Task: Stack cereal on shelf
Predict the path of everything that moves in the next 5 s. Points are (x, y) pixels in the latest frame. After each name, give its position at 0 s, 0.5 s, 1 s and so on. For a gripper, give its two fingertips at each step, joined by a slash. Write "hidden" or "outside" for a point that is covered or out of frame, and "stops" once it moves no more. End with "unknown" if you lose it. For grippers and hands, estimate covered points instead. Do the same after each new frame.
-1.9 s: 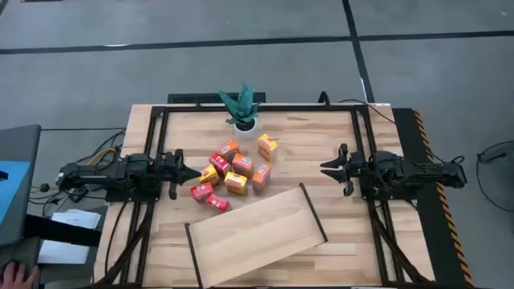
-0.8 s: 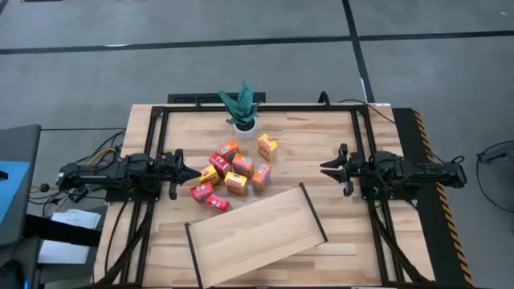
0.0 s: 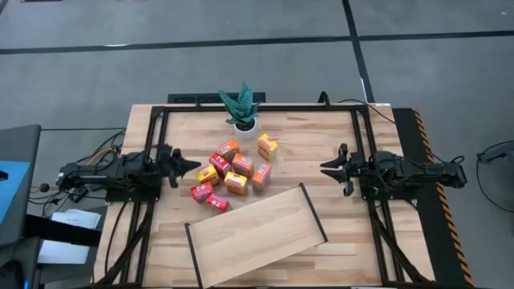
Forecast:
robot's left gripper: (201, 164)/(201, 164) (200, 157)/(200, 157) (192, 145)/(192, 145) (171, 115)/(167, 125) (199, 141)/(206, 156) (201, 156)/(207, 171) (204, 159)/(210, 173) (203, 162)/(209, 176) (206, 167)/(210, 179) (207, 171)/(210, 178) (208, 167)/(211, 174)
robot's right gripper: (320, 171)/(320, 165) (320, 170)/(320, 164) (322, 166)/(321, 162) (327, 159)/(325, 155) (324, 156)/(324, 149) stops

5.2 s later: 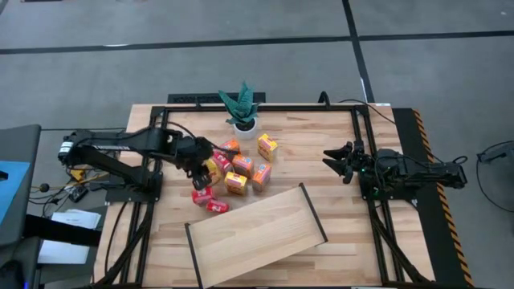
yellow cereal box: (211, 172) (241, 162) (268, 183) (274, 195) (276, 198) stops
robot's left gripper: (206, 165)/(209, 172) (236, 151)/(238, 159) (267, 171)/(269, 180) (273, 190)/(273, 199) (274, 190)/(274, 200) (277, 187)/(278, 200) (280, 187)/(281, 200) (281, 184)/(282, 198) (281, 183)/(283, 197) (287, 187)/(288, 200) (285, 183)/(287, 196)
robot's right gripper: (322, 159)/(323, 152) (322, 160)/(323, 152) (321, 162)/(323, 154) (321, 163)/(323, 155) (321, 163)/(323, 155) (321, 163)/(323, 155) (321, 163)/(323, 155) (321, 163)/(323, 155) (322, 160)/(323, 152) (334, 151)/(333, 138) (318, 164)/(317, 145)

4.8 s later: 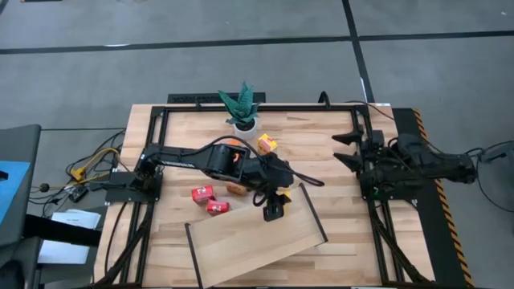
yellow cereal box: (277, 198) (277, 198) (276, 198) (276, 198) (276, 198) (278, 204) (285, 221) (294, 235) stops
robot's left gripper: (289, 186)/(291, 199) (271, 172)/(273, 186) (240, 164)/(242, 179) (232, 171)/(234, 186) stops
robot's right gripper: (332, 154)/(330, 137) (307, 178)/(304, 155) (286, 198)/(286, 174) (274, 202)/(277, 181) (275, 200)/(278, 184) (277, 202)/(278, 193) (286, 225)/(285, 215) (296, 239)/(294, 229) (300, 243)/(296, 228) (301, 245)/(297, 228) (313, 233)/(308, 216)

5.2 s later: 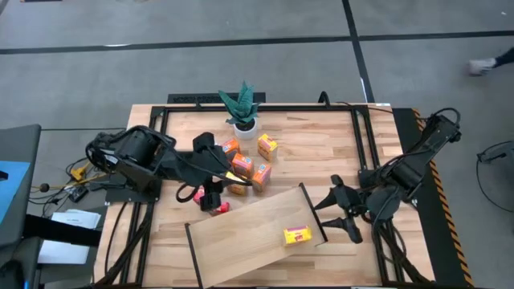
robot's left gripper: (233, 166)/(235, 181) (241, 164)/(239, 177) (243, 167)/(240, 179) (240, 173)/(237, 184) (243, 174)/(240, 185) (239, 175)/(236, 186) (241, 175)/(238, 186) stops
robot's right gripper: (319, 226)/(315, 210) (325, 219)/(322, 203) (327, 216)/(326, 200) stops

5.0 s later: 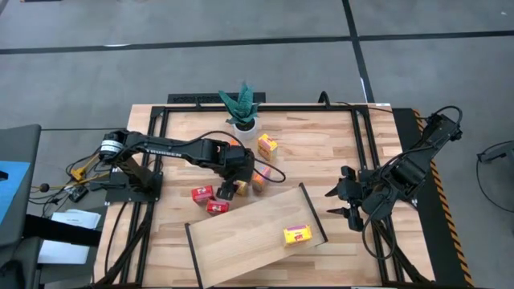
yellow cereal box: (237, 185) (237, 185) (237, 185) (240, 184) (247, 176) (253, 181) (260, 195) (267, 202) (273, 207) (280, 208) (282, 211)
robot's left gripper: (242, 172)/(238, 186) (238, 173)/(235, 187) (238, 174)/(236, 184) (242, 171)/(241, 180) (247, 165)/(247, 175) (250, 171)/(251, 182) (253, 184)/(254, 196) (266, 194)/(267, 205) (273, 196)/(274, 208) (280, 198)/(281, 209) (281, 199)/(282, 213)
robot's right gripper: (328, 212)/(326, 196) (328, 212)/(327, 196) (329, 211)/(327, 196) (329, 211)/(327, 196) (328, 211)/(327, 196) (328, 211)/(327, 196) (324, 206)/(325, 191) (318, 206)/(320, 192) (314, 213)/(316, 198) stops

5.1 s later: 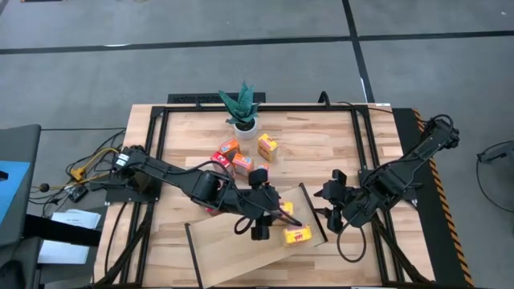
robot's left gripper: (281, 198)/(282, 213) (276, 194)/(277, 211) (259, 189)/(260, 193) (265, 203)/(265, 204) (267, 208)/(267, 208) (262, 210)/(262, 210) (261, 208)/(261, 208) (271, 210)/(271, 210) (274, 214)/(274, 214) (274, 218)/(274, 218) (272, 208)/(272, 208)

